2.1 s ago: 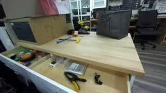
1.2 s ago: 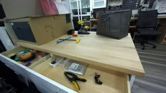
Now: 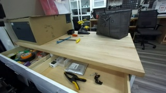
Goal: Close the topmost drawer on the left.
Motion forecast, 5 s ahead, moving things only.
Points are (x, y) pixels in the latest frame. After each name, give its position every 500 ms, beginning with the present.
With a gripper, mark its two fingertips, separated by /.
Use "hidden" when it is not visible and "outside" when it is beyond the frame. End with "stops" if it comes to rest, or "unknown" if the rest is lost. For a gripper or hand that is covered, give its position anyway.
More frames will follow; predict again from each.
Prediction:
gripper: (3, 26)/outside (3, 26)/outside (3, 26)/outside (4, 29)/outside (10, 35)/(5, 36) (8, 49)/(4, 49) (9, 57)/(6, 58) (12, 63)/(12, 63) (13, 67)/(13, 67) (12, 68)/(12, 68) (12, 68)/(12, 68)

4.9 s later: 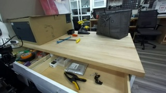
gripper: (12, 68)/(12, 68) (12, 68)/(12, 68) (18, 64)/(18, 64) (16, 65)/(16, 65) (15, 64)/(15, 64) (9, 64)/(9, 64) (8, 64)/(8, 64) (10, 65)/(10, 65) (14, 65)/(14, 65) (14, 64)/(14, 64) (13, 67)/(12, 67)

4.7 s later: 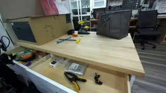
gripper: (14, 64)/(14, 64) (13, 69)/(13, 69) (19, 71)/(19, 71) (19, 71)/(19, 71) (18, 64)/(18, 64) (22, 57)/(22, 57) (6, 62)/(6, 62) (8, 64)/(8, 64) (12, 65)/(12, 65) (17, 63)/(17, 63) (20, 63)/(19, 63)

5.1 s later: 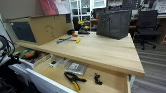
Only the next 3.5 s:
white drawer with tape rolls: (27, 57) (29, 56) (31, 55) (35, 53) (36, 52) stops
gripper: (20, 63)/(20, 64) (22, 64)/(22, 64) (29, 60)/(29, 60) (38, 54)/(38, 54) (38, 53)/(38, 53) (26, 55)/(26, 55) (18, 55)/(17, 55) (17, 57)/(17, 57)

